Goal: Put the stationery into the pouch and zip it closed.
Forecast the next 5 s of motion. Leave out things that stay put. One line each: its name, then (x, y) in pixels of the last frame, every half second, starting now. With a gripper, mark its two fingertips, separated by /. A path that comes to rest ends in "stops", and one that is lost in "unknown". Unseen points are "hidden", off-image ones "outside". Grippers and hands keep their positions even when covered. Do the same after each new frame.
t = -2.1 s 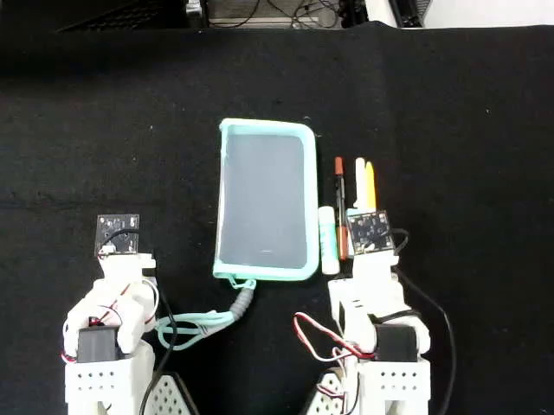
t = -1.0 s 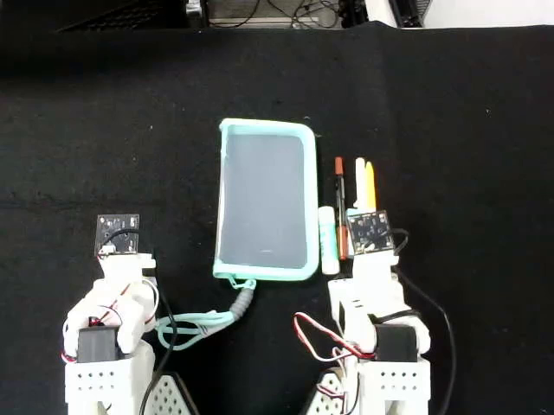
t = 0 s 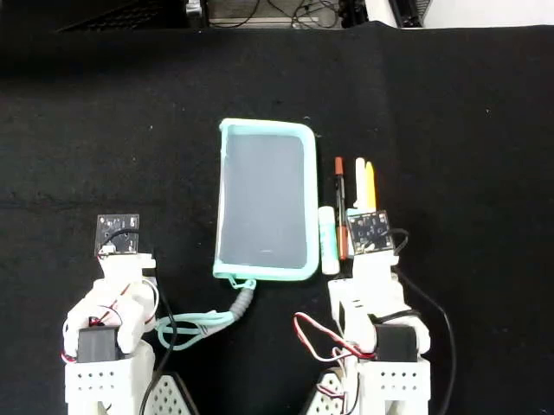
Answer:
left gripper: (132, 275)/(139, 275) (132, 275)/(139, 275) (120, 276)/(127, 275) (106, 278)/(113, 276) stops
right gripper: (357, 272)/(364, 271) (304, 286)/(310, 282) (257, 297)/(272, 285) (245, 283)/(274, 259) (246, 261)/(276, 233) (240, 288)/(264, 263) (239, 294)/(257, 273) (243, 285)/(260, 267) (250, 269)/(267, 250) (255, 293)/(266, 269) (260, 295)/(271, 274)

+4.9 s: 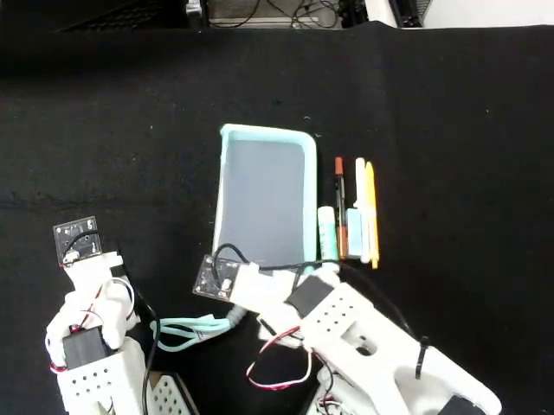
mint mesh zipper pouch: (265, 207) (262, 186) (262, 186) (262, 186) (264, 187) (267, 180) (267, 180) (265, 181) (264, 178) stops
left gripper: (106, 278)/(113, 276) (106, 278)/(113, 276) (106, 278)/(113, 276) (106, 278)/(113, 276) (106, 278)/(113, 276) (106, 278)/(113, 276) (106, 278)/(113, 276) (111, 228)/(117, 225) (111, 213)/(140, 215) (127, 217)/(169, 226) (155, 219)/(194, 233)
right gripper: (259, 302)/(268, 280) (263, 267)/(281, 251) (224, 295)/(244, 271) (229, 303)/(241, 292) (245, 287)/(256, 279) (252, 291)/(263, 283) (249, 293)/(261, 284) (251, 295)/(262, 286) (240, 271)/(251, 261) (233, 252)/(243, 241) (232, 248)/(243, 238)

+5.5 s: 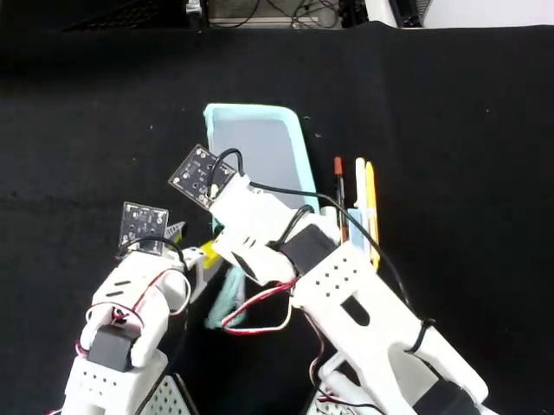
mint mesh zipper pouch: (262, 175) (266, 178) (271, 184) (274, 188) (272, 190) (270, 189) (272, 184) (277, 177) (282, 170) (284, 169) (278, 163)
left gripper: (185, 222)/(221, 239) (181, 217)/(207, 228) (177, 213)/(190, 218) (165, 212)/(173, 212) (143, 212)/(159, 209) (136, 214)/(154, 210) (147, 217)/(168, 215) (163, 219)/(190, 222) (179, 222)/(212, 228) (207, 220)/(239, 234) (210, 210)/(243, 220)
right gripper: (232, 244)/(242, 233) (235, 250)/(245, 240) (239, 260)/(249, 249) (244, 275)/(254, 263) (251, 294)/(260, 283) (249, 296)/(259, 286) (251, 281)/(262, 271) (259, 262)/(269, 252) (266, 243)/(276, 233) stops

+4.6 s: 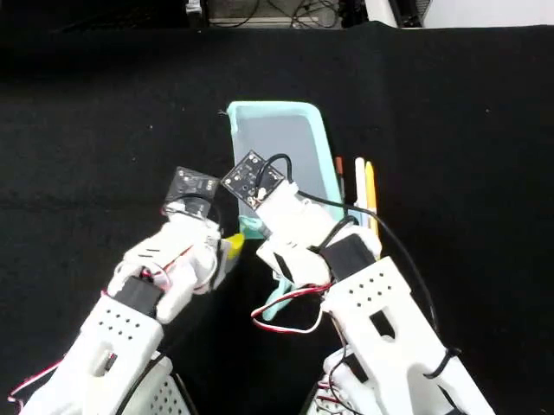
mint mesh zipper pouch: (285, 169) (277, 163) (277, 160) (281, 162) (285, 165) (287, 166) (287, 166) (286, 163) (285, 161) (263, 161) (227, 163)
left gripper: (211, 220)/(243, 234) (210, 208)/(243, 218) (214, 210)/(242, 219) (214, 210)/(243, 218) (214, 211)/(244, 217) (214, 211)/(245, 217) (220, 213)/(250, 220) (221, 212)/(250, 221) (224, 210)/(239, 215) (202, 197)/(209, 199) (161, 177)/(169, 178)
right gripper: (267, 241)/(278, 231) (268, 243)/(279, 233) (268, 243)/(279, 233) (269, 242)/(279, 232) (269, 242)/(279, 231) (269, 241)/(280, 231) (269, 241)/(280, 231) (269, 241)/(280, 230) (269, 240)/(280, 230) (267, 223)/(277, 213) (262, 195)/(272, 184)

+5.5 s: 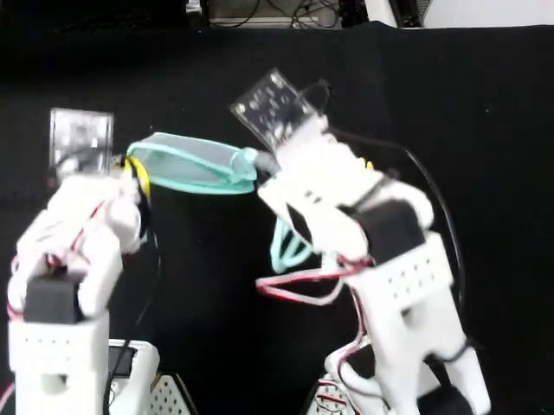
mint mesh zipper pouch: (192, 165) (183, 154) (177, 147) (184, 158) (187, 169) (187, 182) (189, 195) (190, 199) stops
green and white glue stick: hidden hidden (330, 240) (330, 240) (330, 240) (330, 240) (330, 240) (324, 242) (314, 244) (316, 240) (323, 233)
left gripper: (121, 156)/(130, 157) (123, 134)/(132, 132) (125, 119)/(134, 115) (130, 132)/(139, 129) (133, 148)/(142, 145) (134, 167)/(141, 163) (134, 184)/(142, 181) (134, 189)/(142, 185) stops
right gripper: (258, 166)/(267, 156) (261, 154)/(271, 144) (265, 146)/(275, 135) (272, 149)/(281, 138) (282, 161)/(300, 146) (299, 185)/(328, 167) (317, 207)/(346, 196) (315, 223)/(342, 212) (302, 232)/(328, 220) (302, 230)/(319, 221) (307, 220)/(325, 213)

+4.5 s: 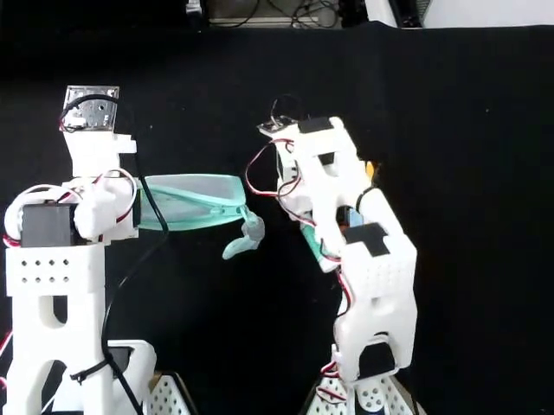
green and white glue stick: (316, 240) (323, 233) (313, 193) (179, 223) (179, 220) (178, 216) (177, 212) stops
right gripper: (302, 230)/(319, 221) (307, 220)/(325, 213) (289, 186)/(322, 166) (158, 233)/(179, 200) (161, 228)/(179, 199) (192, 218)/(208, 196) (264, 203)/(283, 190) (336, 187)/(358, 183) (335, 182)/(355, 180) (333, 179)/(352, 177) (337, 174)/(348, 172)

